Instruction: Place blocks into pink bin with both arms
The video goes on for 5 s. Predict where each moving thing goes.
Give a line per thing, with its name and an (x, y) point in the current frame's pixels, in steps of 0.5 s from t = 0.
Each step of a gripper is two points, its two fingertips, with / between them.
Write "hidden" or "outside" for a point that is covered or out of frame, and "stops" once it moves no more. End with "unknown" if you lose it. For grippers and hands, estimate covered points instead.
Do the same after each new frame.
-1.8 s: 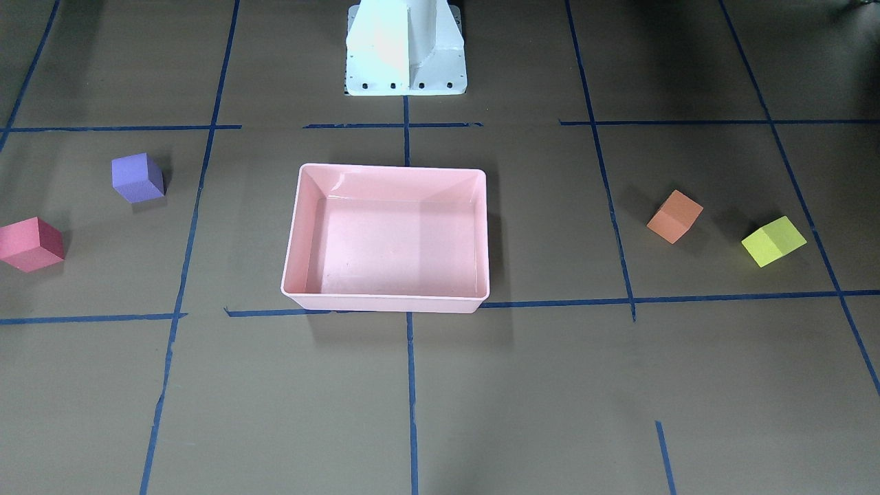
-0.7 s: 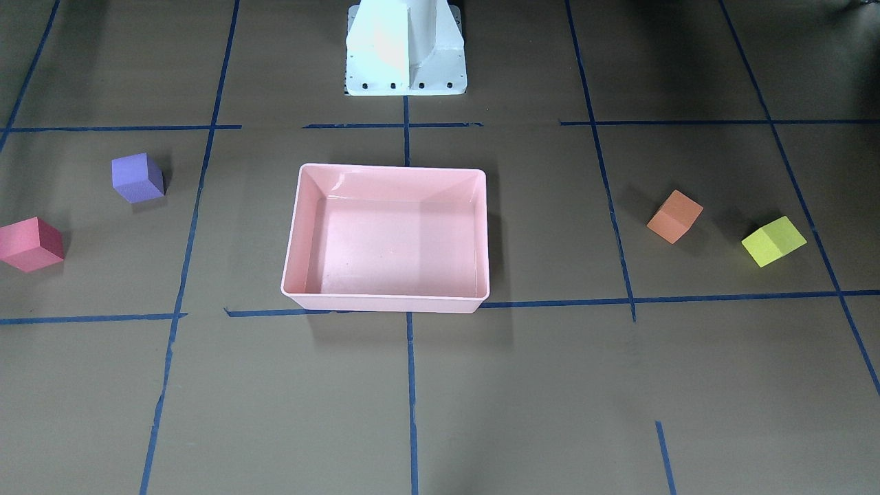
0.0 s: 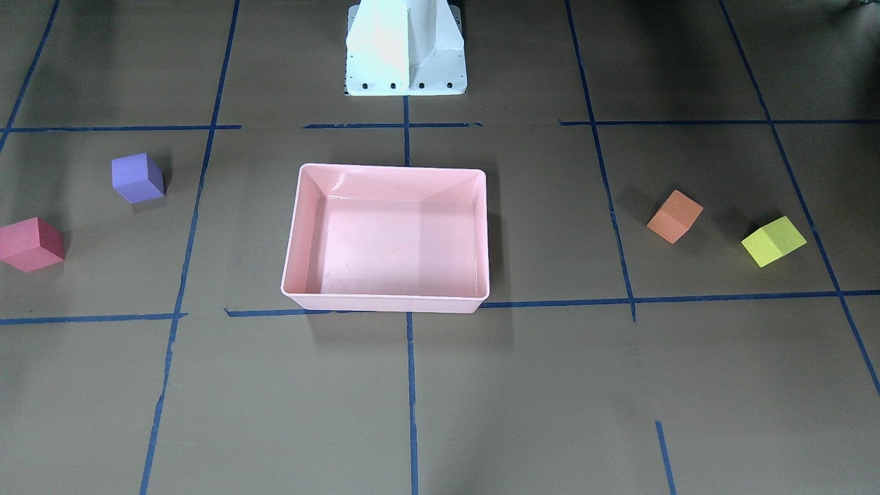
red block: (30, 243) (30, 243) (30, 244) (28, 245) (30, 247) (70, 248) (184, 245) (298, 243) (384, 246) (396, 268) (401, 276)
robot's left gripper: outside outside outside outside outside outside outside outside outside outside (871, 223)/(813, 198)
robot's right gripper: outside outside (38, 252)/outside (44, 249)/outside (50, 241)/(1, 257) (67, 247)/(29, 259) (172, 250)/(130, 257) (335, 242)/(294, 242) (407, 238)/(358, 237) (352, 226)/(287, 232) (196, 237)/(123, 256)

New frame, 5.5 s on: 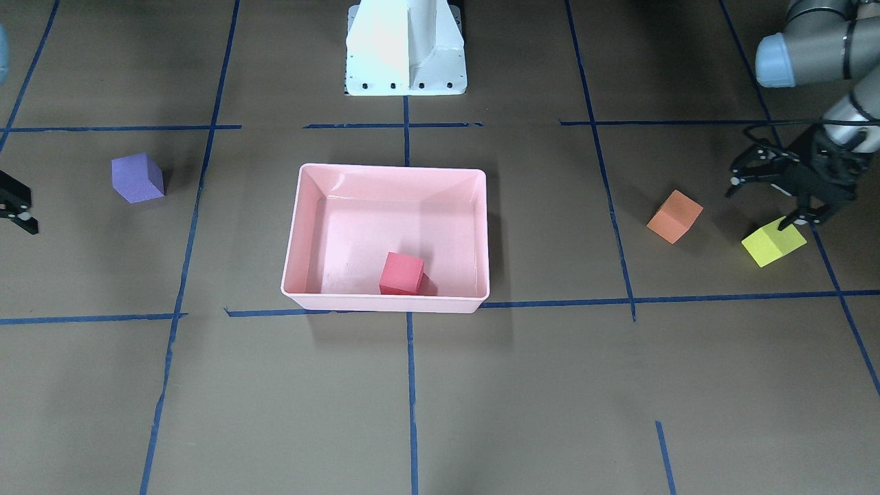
orange block: (674, 216) (674, 216) (674, 216) (672, 216) (666, 216) (659, 225) (598, 229) (520, 235) (476, 253) (444, 267) (444, 267)
robot's left gripper: (777, 227)/(730, 196) (719, 223)/(678, 193) (708, 223)/(670, 195) (696, 223)/(660, 196) (679, 220)/(654, 203) (678, 223)/(653, 210) (638, 234)/(606, 226) (510, 223)/(476, 221) (496, 202)/(439, 198) (585, 189)/(526, 180) (633, 199)/(572, 191)
robot's right gripper: (36, 230)/outside (7, 224)/outside (7, 224)/outside (7, 224)/outside (6, 222)/outside (5, 217)/outside (4, 218)/outside (7, 219)/outside (28, 222)/outside (88, 198)/(30, 214) (146, 172)/(95, 183)

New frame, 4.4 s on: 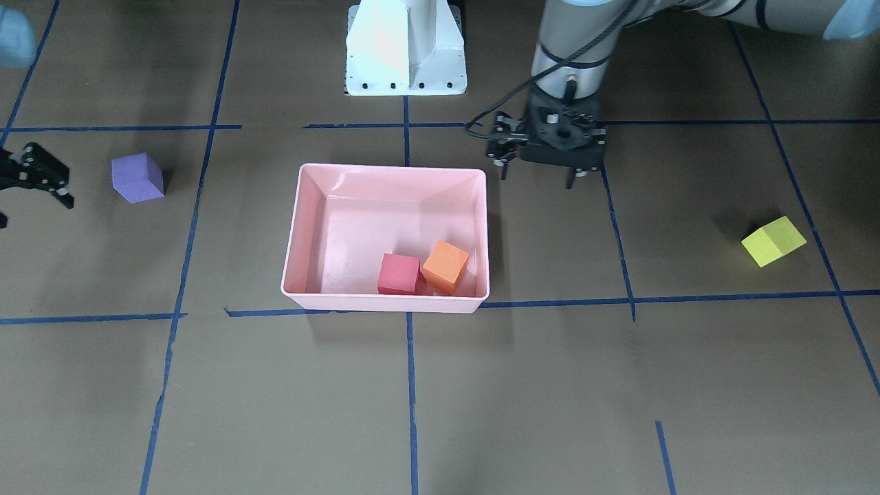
purple block: (137, 177) (137, 177) (137, 177) (139, 176) (153, 178) (194, 190) (251, 196) (318, 201) (370, 205) (378, 209) (378, 209)
robot's left gripper: (562, 186)/(503, 177) (627, 198)/(566, 189) (637, 199)/(576, 191) (638, 199)/(576, 191) (652, 202)/(589, 192) (770, 215)/(704, 194) (872, 221)/(809, 196) outside/(825, 192) outside/(825, 189) (871, 207)/(827, 213) (826, 225)/(790, 236)
robot's right gripper: (69, 206)/(7, 224) (134, 177)/(82, 188) (155, 167)/(105, 176) (161, 172)/(115, 181) (162, 170)/(129, 177) (208, 191)/(170, 196) (302, 188)/(262, 190) (384, 187)/(330, 188) (352, 194)/(288, 201) (246, 220)/(173, 235) (167, 230)/(89, 251)

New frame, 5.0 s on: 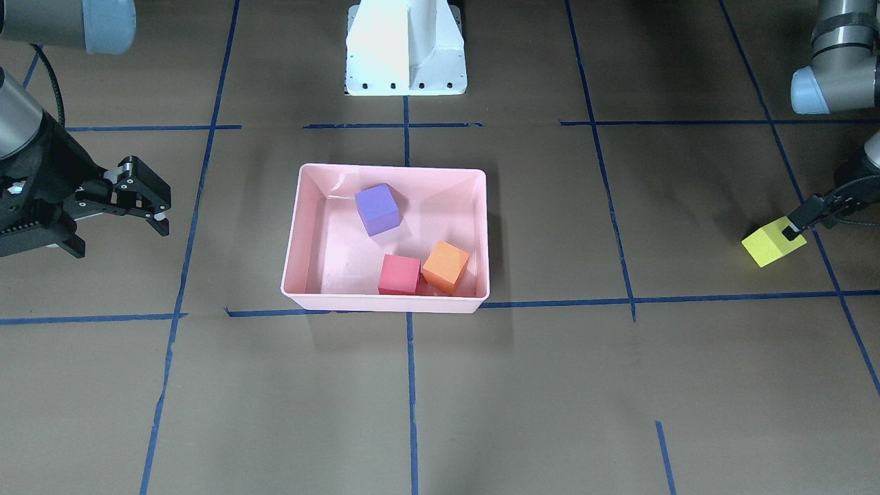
yellow block: (773, 241) (773, 241) (770, 243) (760, 249) (750, 256) (627, 243) (501, 229) (443, 220) (427, 213) (415, 208) (415, 208)
robot's left gripper: (824, 226)/(787, 236) (805, 229)/(768, 240) (787, 233)/(750, 243) (780, 237)/(744, 246) (757, 250)/(731, 256) (675, 249)/(642, 257) (510, 224)/(476, 233) (483, 204)/(429, 211) (674, 234)/(611, 229) outside/(810, 256) outside
robot's right gripper: (165, 231)/(87, 251) (155, 232)/(78, 251) (149, 231)/(73, 250) (146, 229)/(70, 248) (118, 233)/(47, 254) (20, 218)/outside outside outside outside outside outside

